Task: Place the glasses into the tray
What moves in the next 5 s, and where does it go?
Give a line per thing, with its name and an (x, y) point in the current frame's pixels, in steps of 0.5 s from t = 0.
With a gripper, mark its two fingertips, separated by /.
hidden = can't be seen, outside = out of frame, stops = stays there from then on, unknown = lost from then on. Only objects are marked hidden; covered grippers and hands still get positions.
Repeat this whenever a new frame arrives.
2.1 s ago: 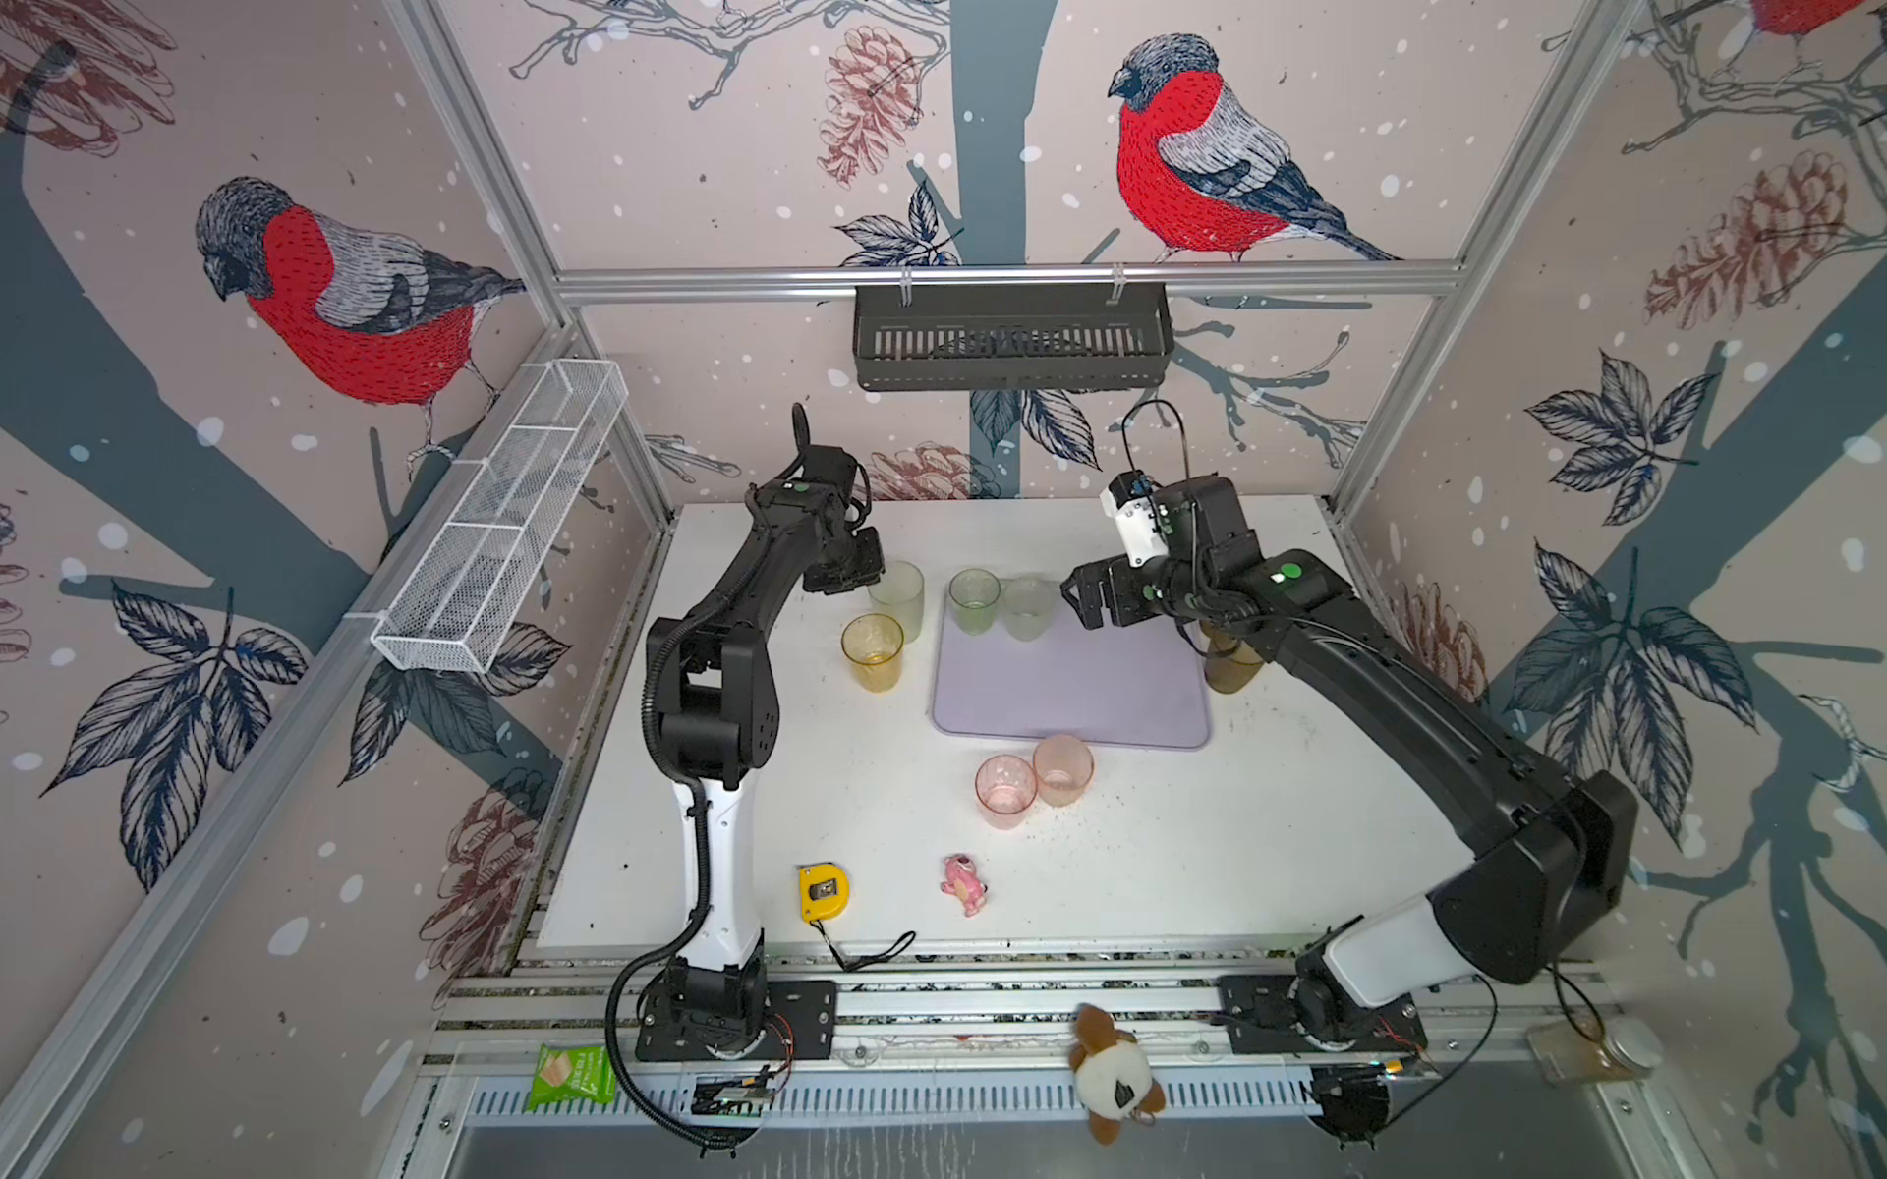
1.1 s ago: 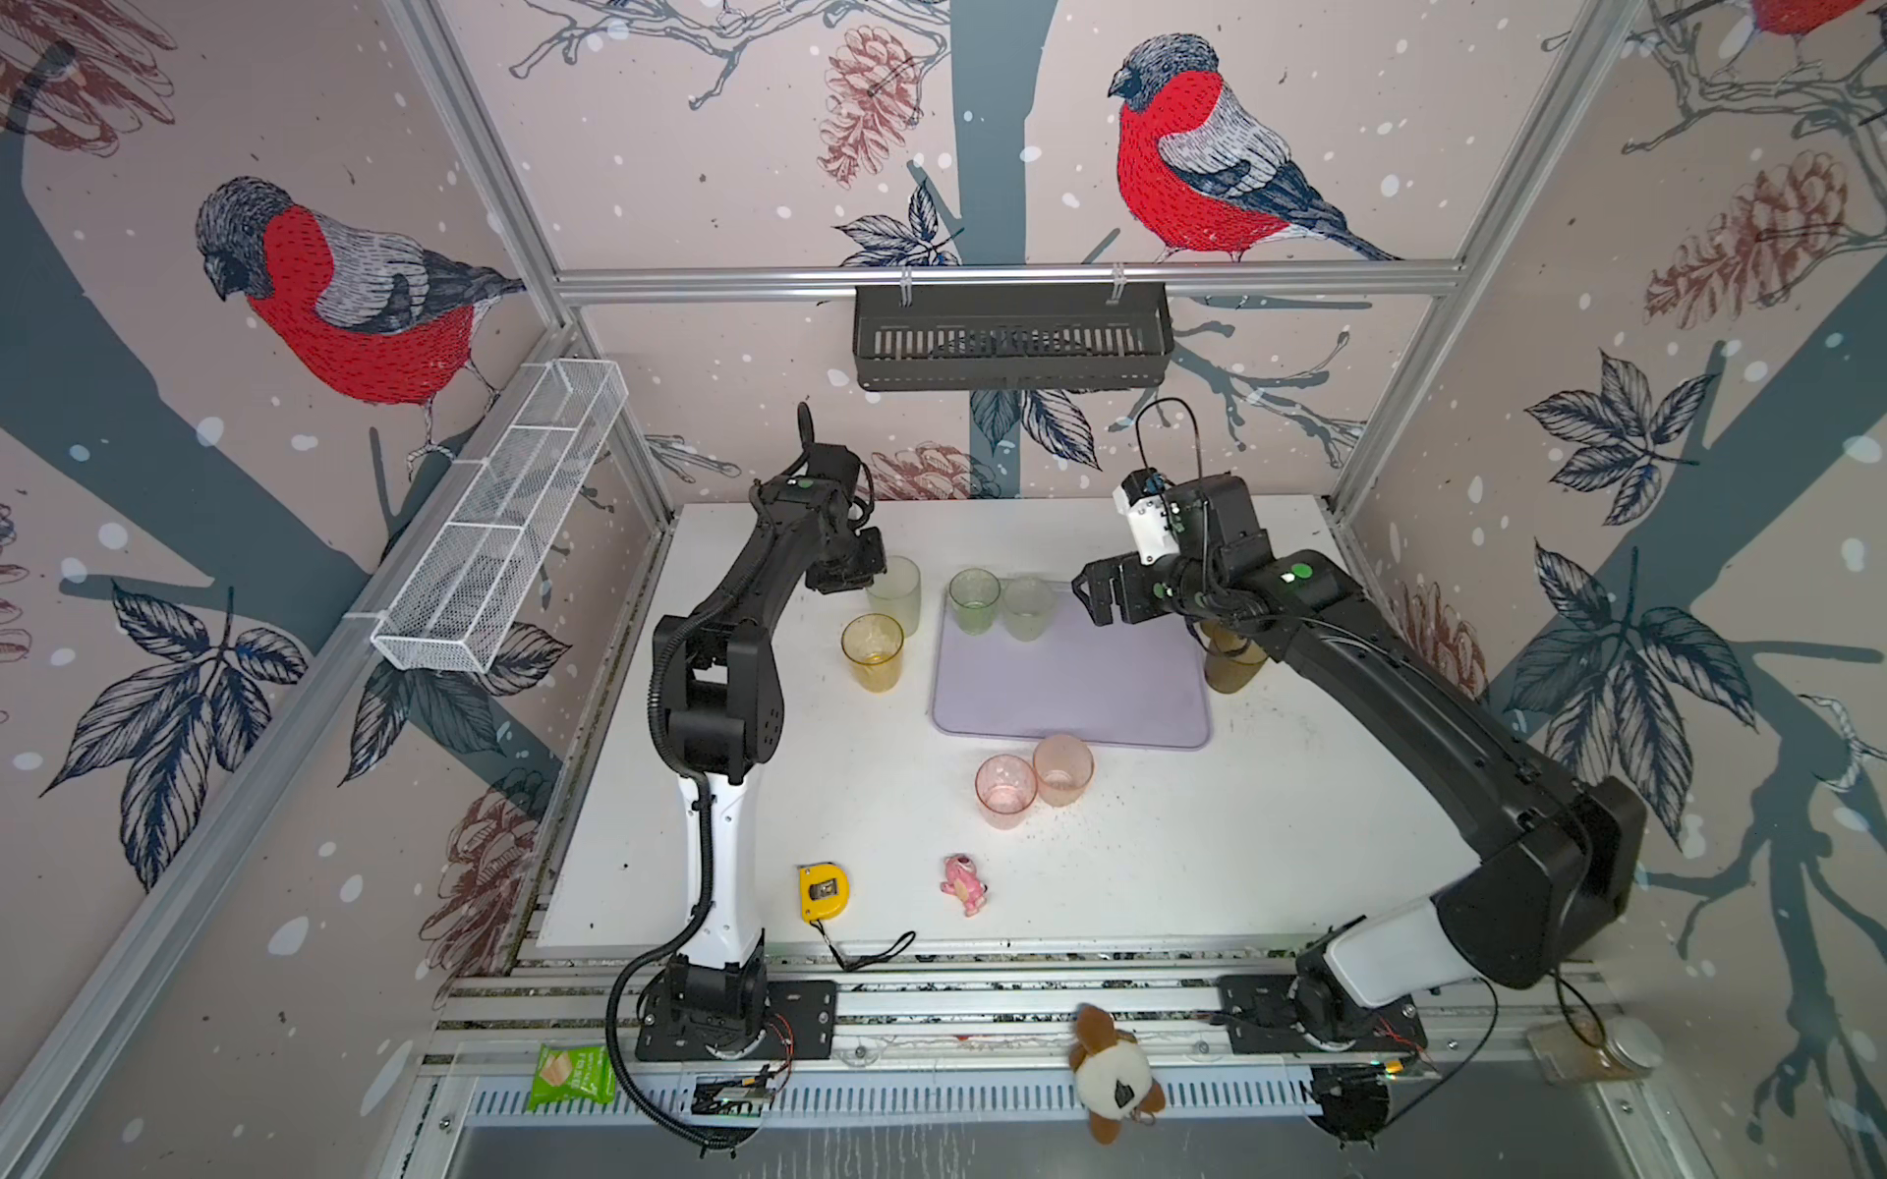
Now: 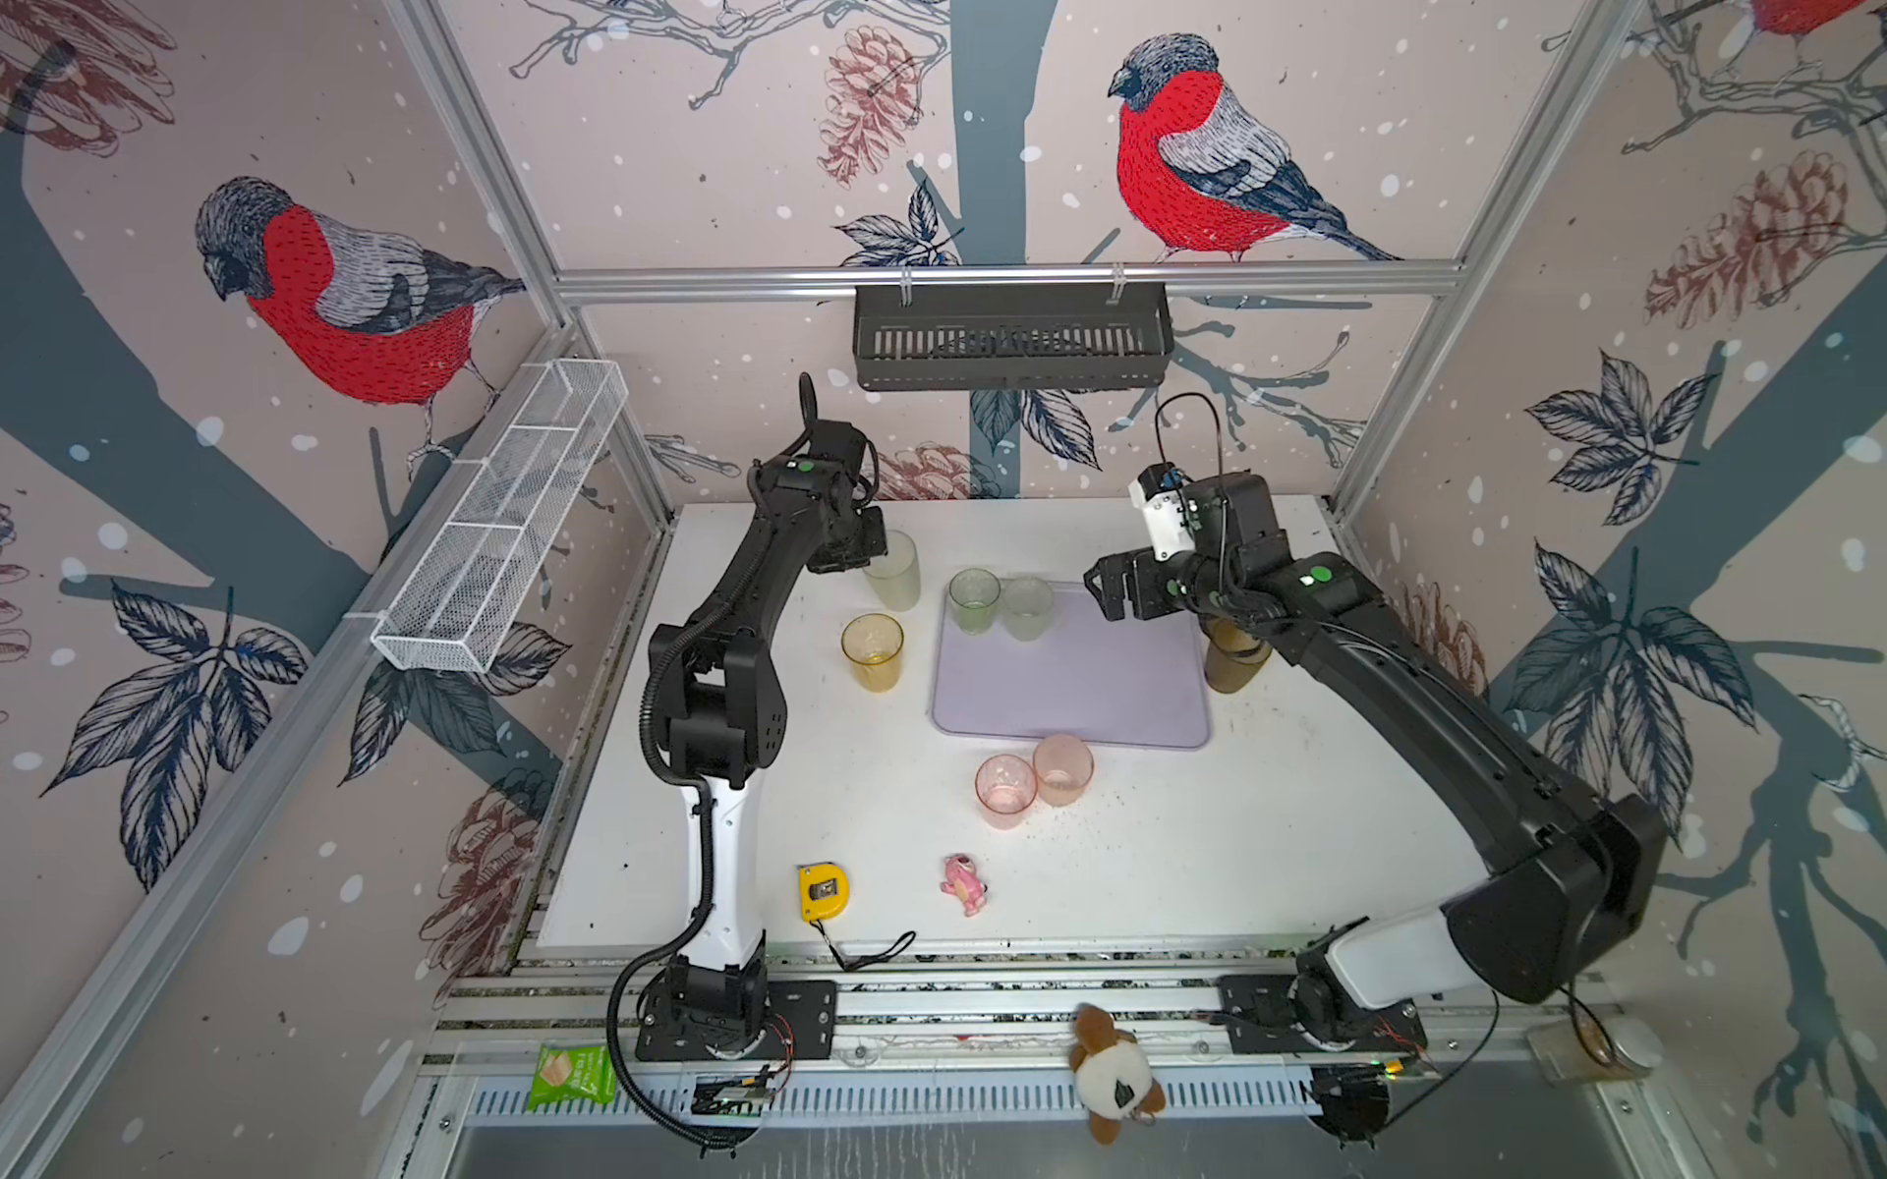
tall pale green glass: (893, 572) (908, 555) (928, 557) (941, 601) (960, 646) (968, 661) stops
robot's left gripper: (862, 560)/(864, 560) (872, 530)/(875, 530) (895, 531)/(897, 531) (909, 594)/(912, 594) (927, 634)/(929, 634) (936, 647)/(938, 647) stops

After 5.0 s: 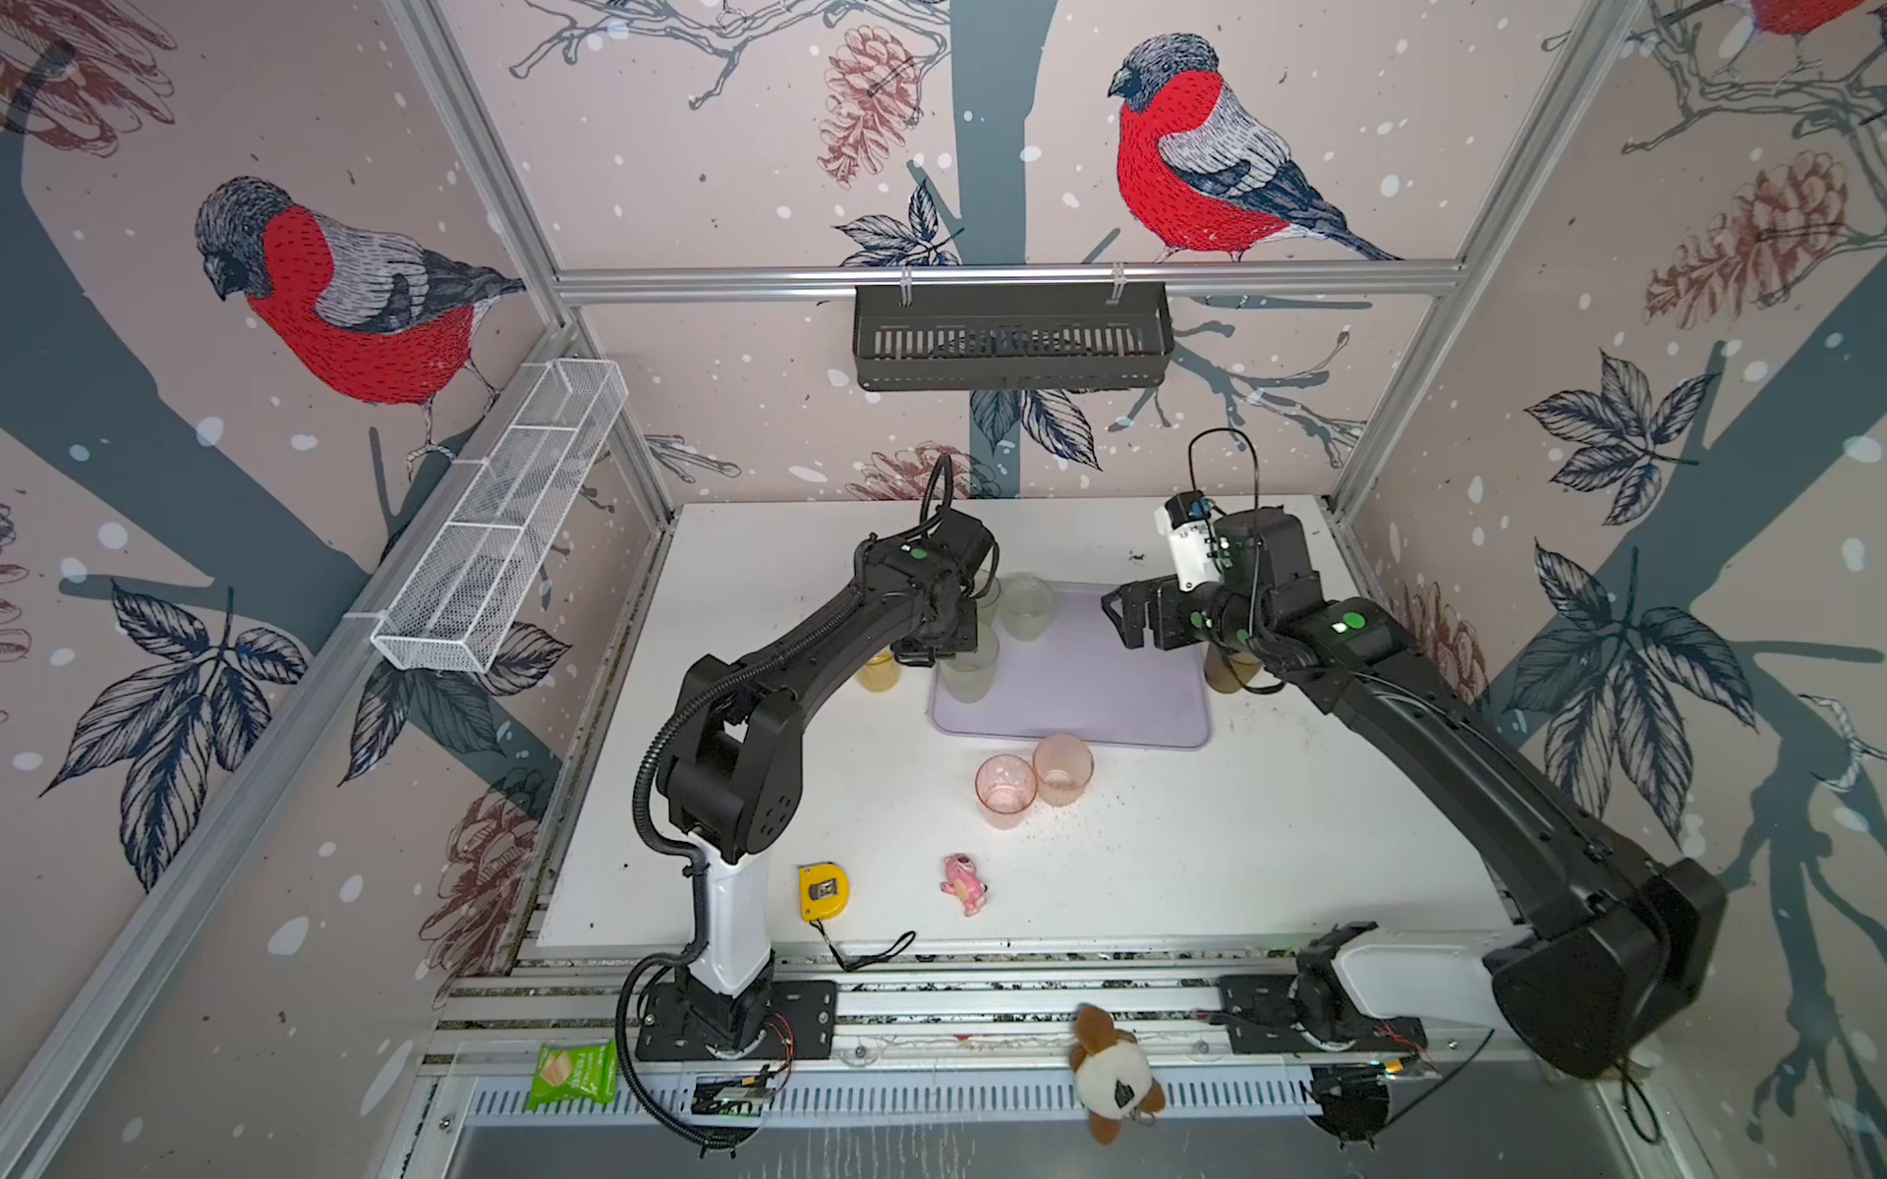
robot's left gripper: (938, 647)/(942, 647) (934, 646)/(947, 646) (928, 636)/(950, 636) (929, 634)/(965, 633) (928, 651)/(975, 647) (901, 660)/(969, 655) (898, 673)/(977, 672) (901, 696)/(977, 702) (911, 695)/(986, 704) (920, 700)/(993, 710) (918, 713)/(990, 724)
robot's right gripper: (1105, 601)/(1171, 587) (1108, 599)/(1174, 586) (1110, 599)/(1177, 586) (1117, 599)/(1185, 588) (1125, 617)/(1192, 606) (1125, 633)/(1192, 630) (1129, 656)/(1198, 663) (1101, 702)/(1170, 706) (1083, 733)/(1146, 729) (1077, 750)/(1127, 741) (1073, 749)/(1105, 742)

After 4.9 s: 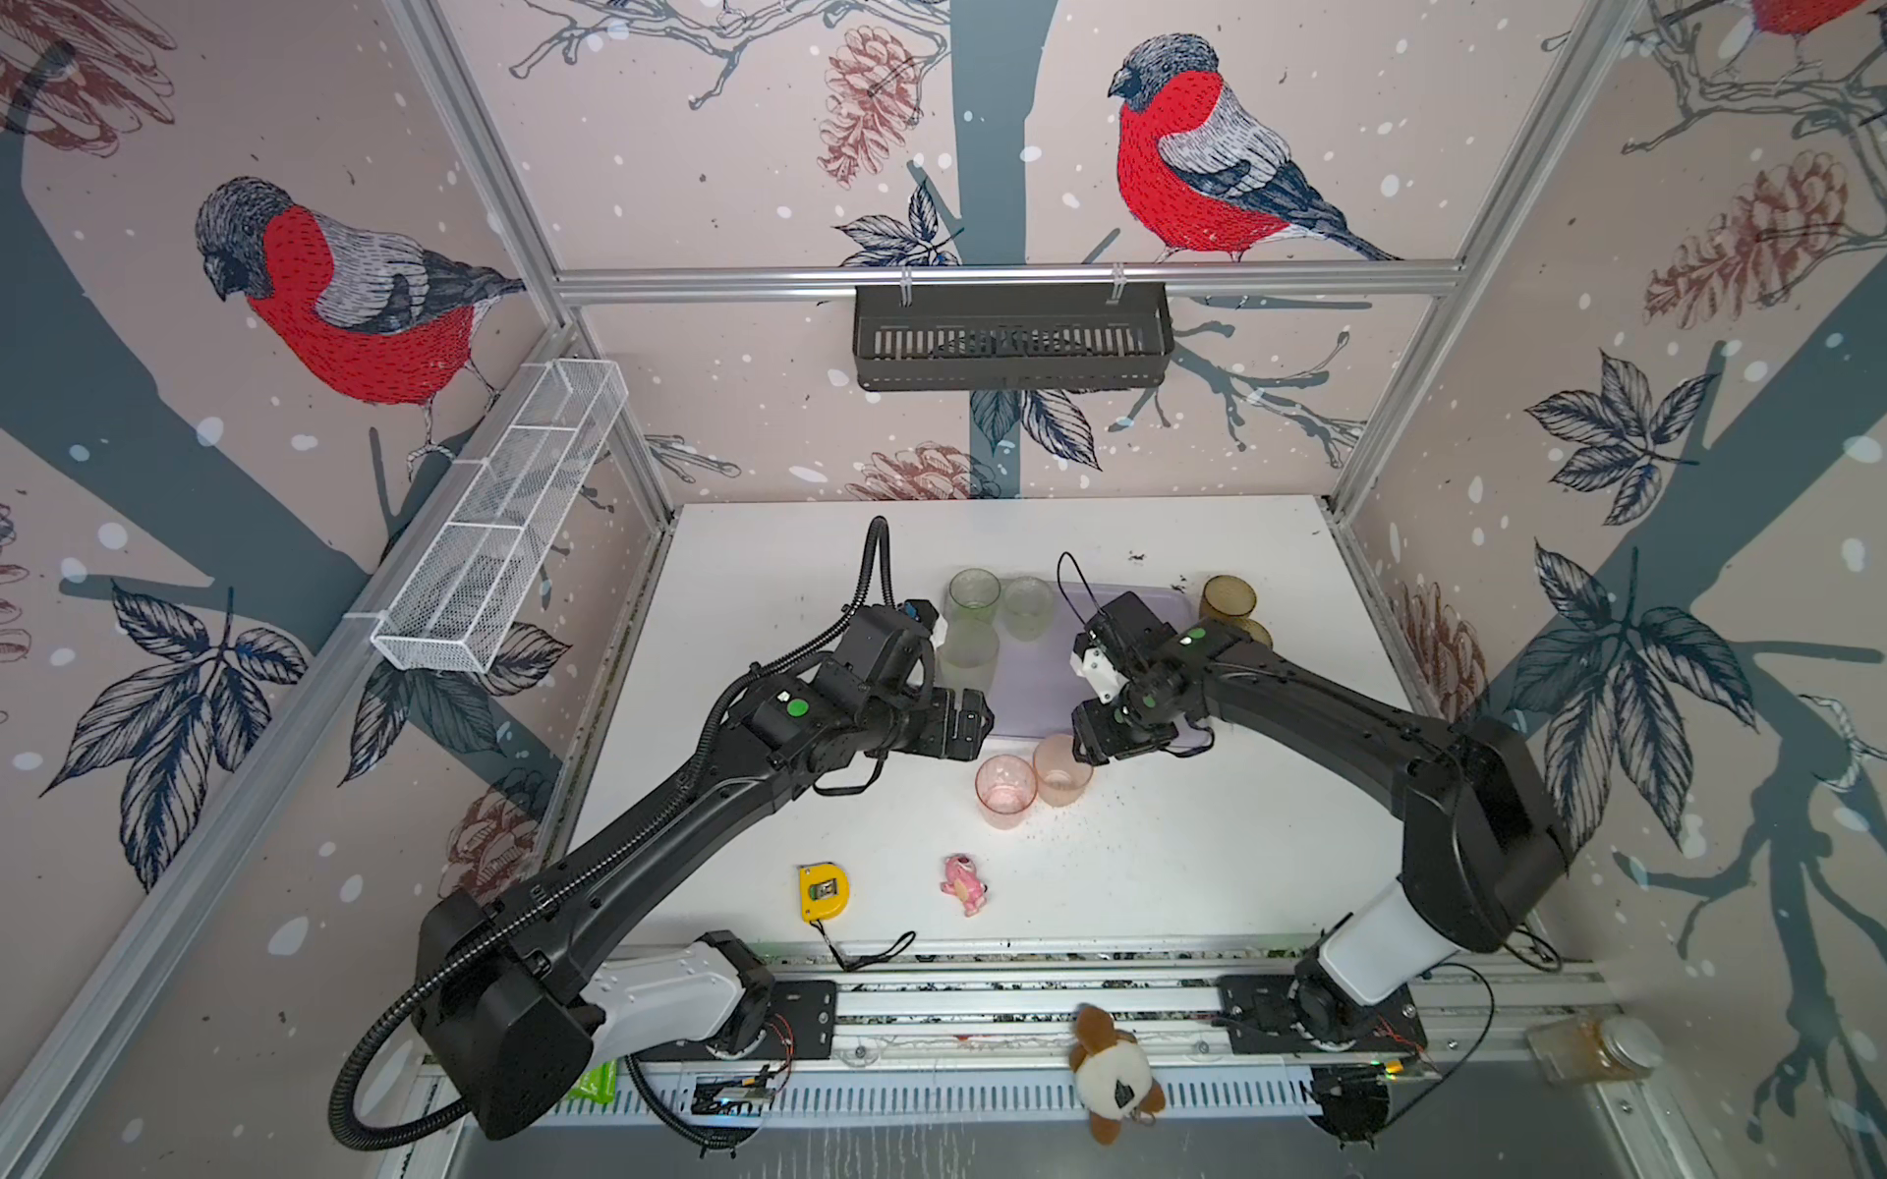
pink glass: (1061, 769) (1061, 769) (1061, 769) (1061, 769) (1061, 769) (1061, 769) (1061, 769) (1064, 757) (1067, 745) (1079, 707) (1091, 663)
robot's right gripper: (1073, 750)/(1107, 743) (1069, 748)/(1092, 742) (1070, 750)/(1087, 745) (1074, 752)/(1086, 748) (1072, 750)/(1081, 747) (1076, 750)/(1082, 748) (1078, 748)/(1081, 747) (1080, 745)/(1082, 744) (1084, 729)/(1086, 728) (1102, 693)/(1104, 692) (1114, 647)/(1116, 647)

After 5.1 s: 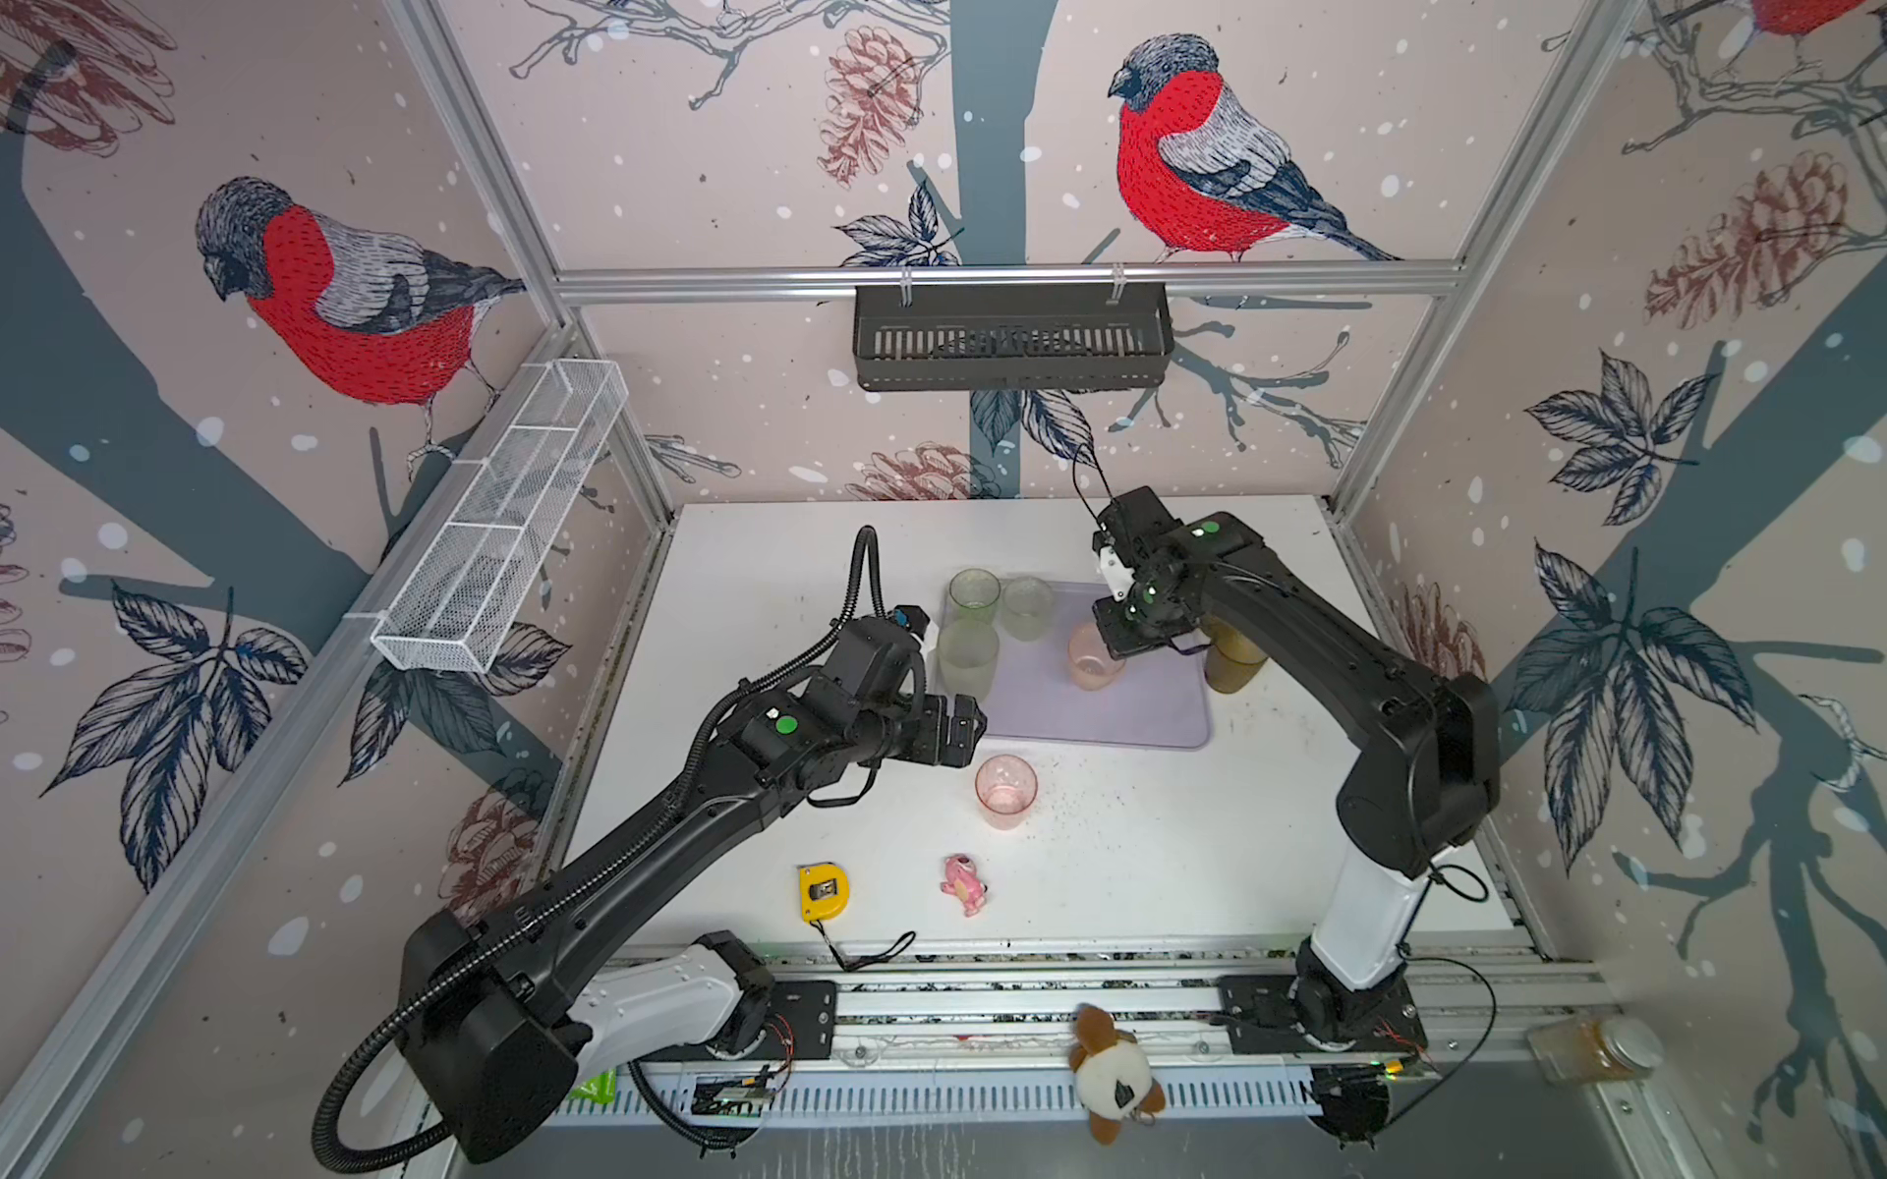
pink glass: (1094, 654) (1101, 634) (1104, 609) (1096, 592) (1090, 598) stops
robot's right gripper: (1115, 641)/(1117, 641) (1124, 621)/(1126, 621) (1126, 595)/(1128, 595) (1121, 579)/(1123, 579) (1115, 584)/(1117, 584) (1111, 586)/(1113, 586) (1111, 590)/(1113, 590) (1107, 589)/(1109, 589) (1106, 589)/(1108, 589) (1101, 586)/(1107, 585) (1094, 575)/(1112, 574)

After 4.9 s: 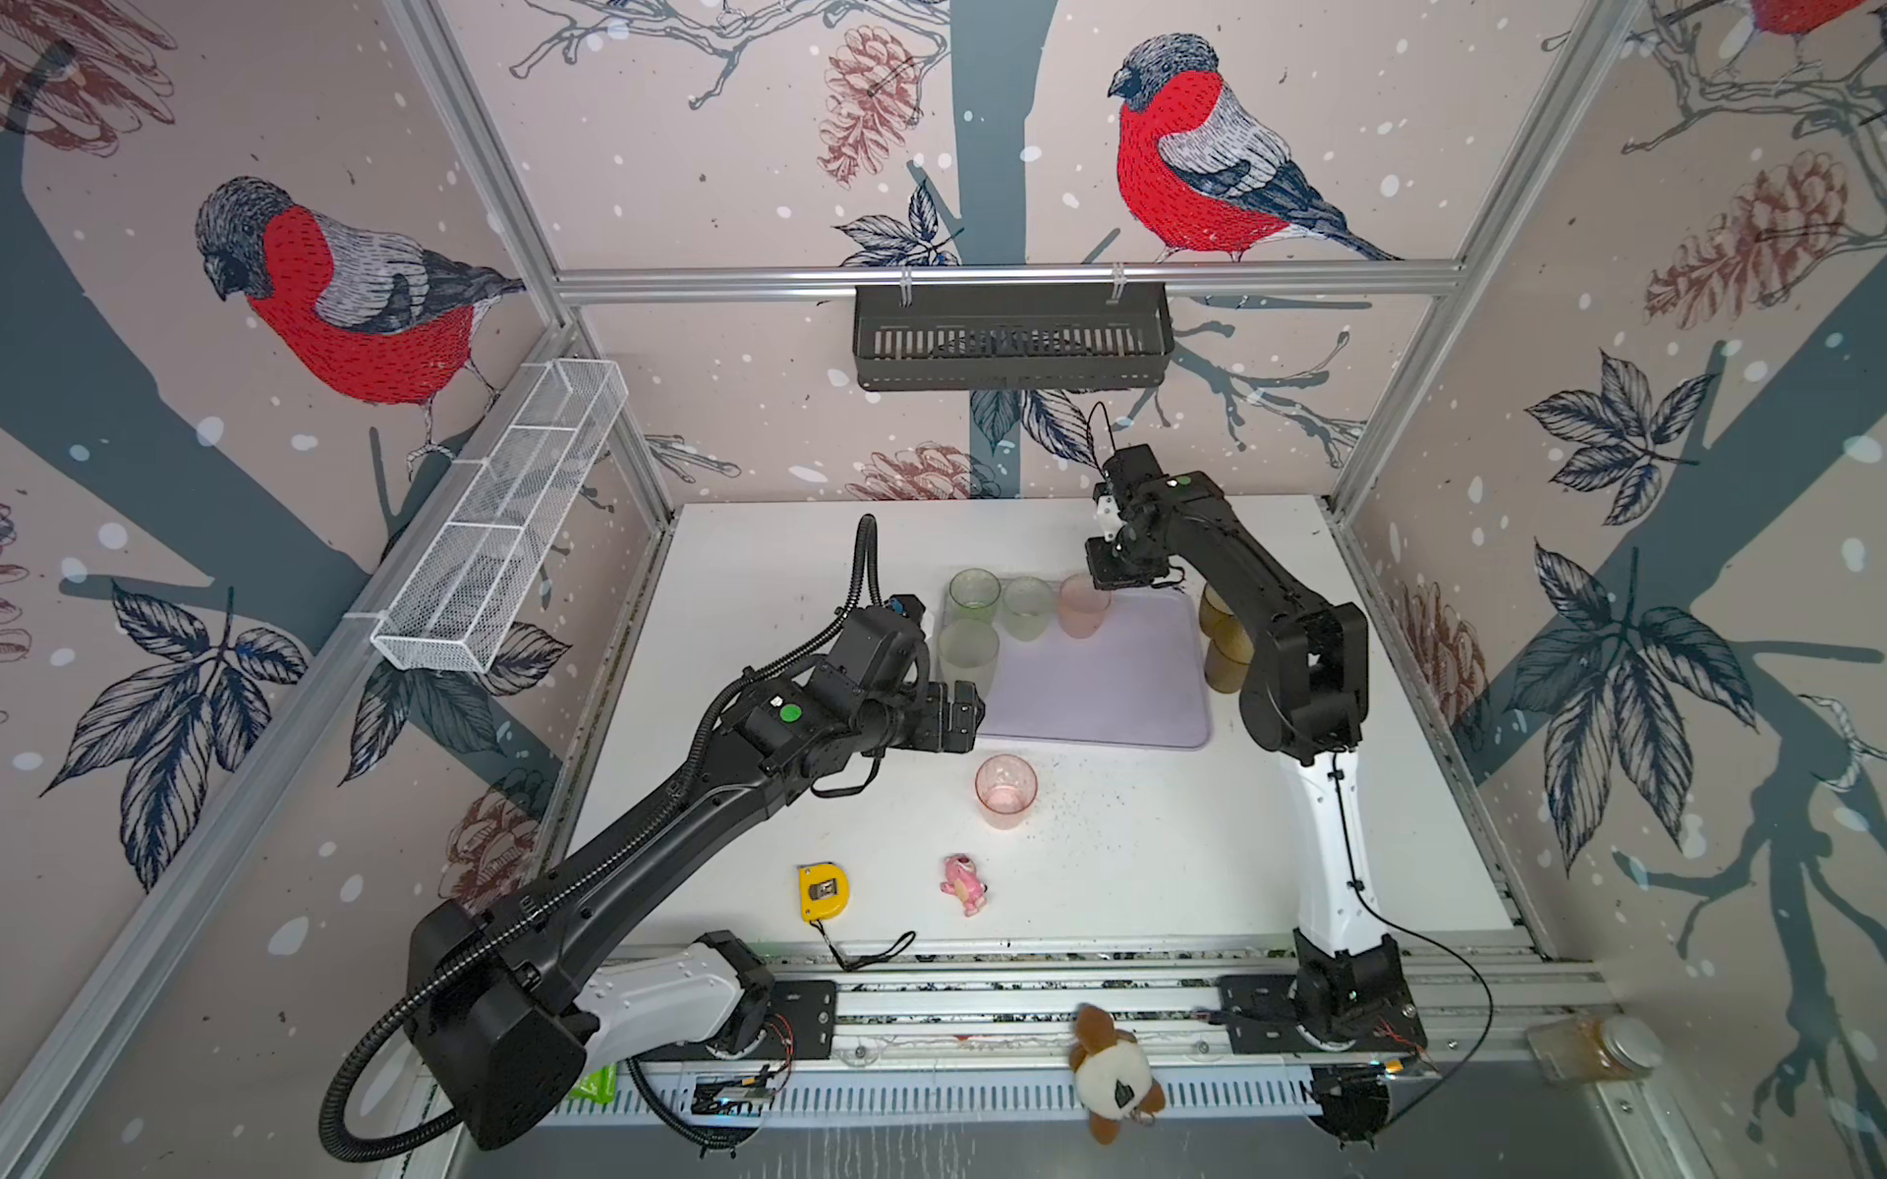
robot's left gripper: (907, 704)/(981, 710) (907, 697)/(981, 703) (877, 702)/(952, 705) (878, 689)/(943, 684) (878, 651)/(941, 647) (879, 624)/(933, 618) (877, 622)/(921, 618) (879, 624)/(918, 622) (882, 628)/(917, 627) (883, 638)/(911, 639) (887, 642)/(905, 643)
robot's right gripper: (1095, 578)/(1111, 577) (1096, 552)/(1121, 550) (1083, 552)/(1110, 550) (1066, 570)/(1095, 567) (1086, 570)/(1125, 561) (1085, 590)/(1133, 576) (1077, 600)/(1136, 582) (1079, 620)/(1139, 594) stops

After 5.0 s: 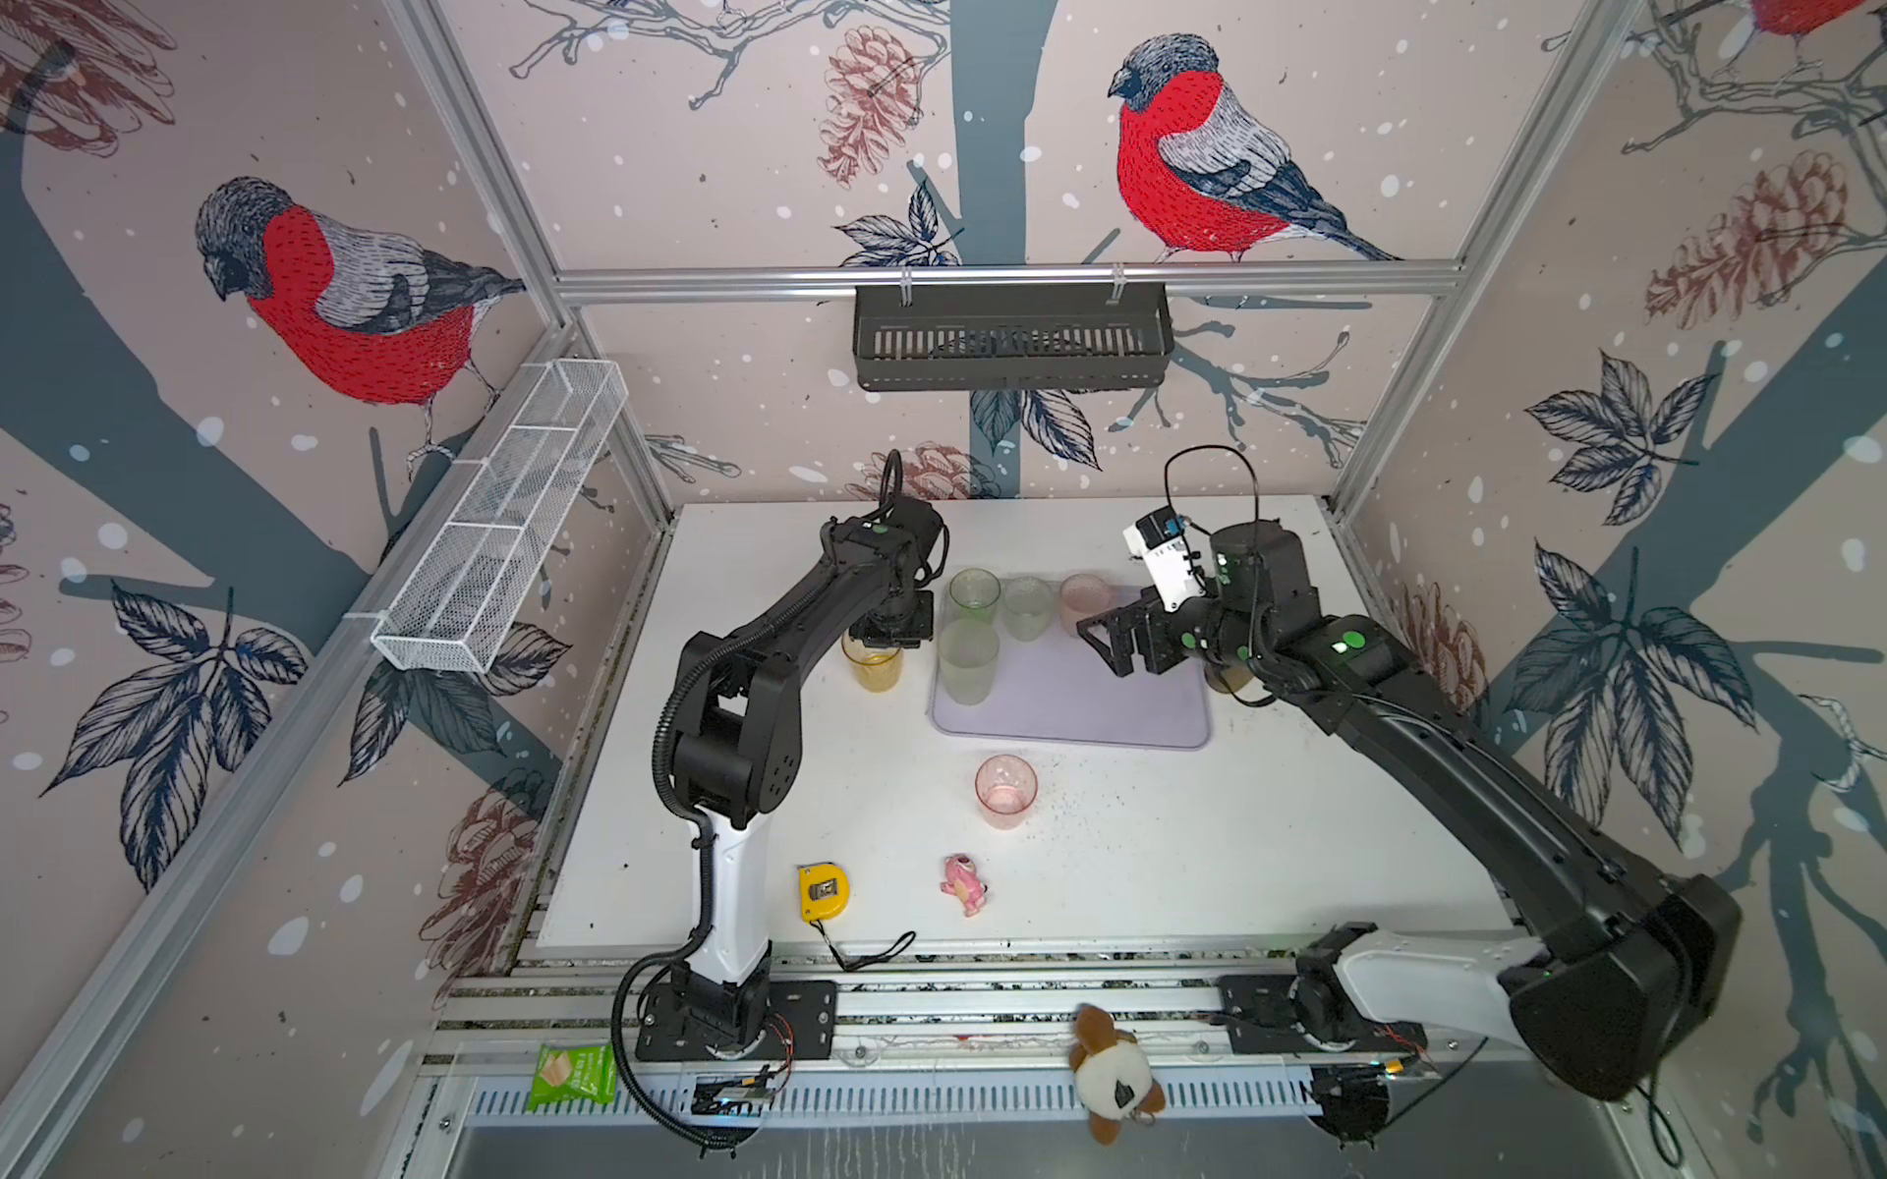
yellow glass: (873, 651) (870, 651) (870, 651) (863, 657) (861, 657) (862, 650) (869, 629) (887, 609) (924, 592) (960, 575) (999, 580)
robot's left gripper: (887, 642)/(905, 643) (891, 644)/(902, 644) (893, 642)/(901, 642) (893, 651)/(896, 651) (892, 651)/(895, 651) (891, 648)/(894, 648) (889, 633)/(892, 633) (913, 591)/(916, 591) (948, 565)/(951, 565) (978, 561)/(981, 561) (1014, 565)/(1018, 565)
robot's right gripper: (1080, 627)/(1137, 598) (1091, 618)/(1149, 592) (1096, 616)/(1155, 589) (1099, 611)/(1159, 584) (1100, 610)/(1159, 583) (1104, 612)/(1163, 585) (1112, 614)/(1172, 588) (1117, 615)/(1178, 591) (1124, 613)/(1185, 591) (1130, 611)/(1191, 591) (1142, 610)/(1206, 595)

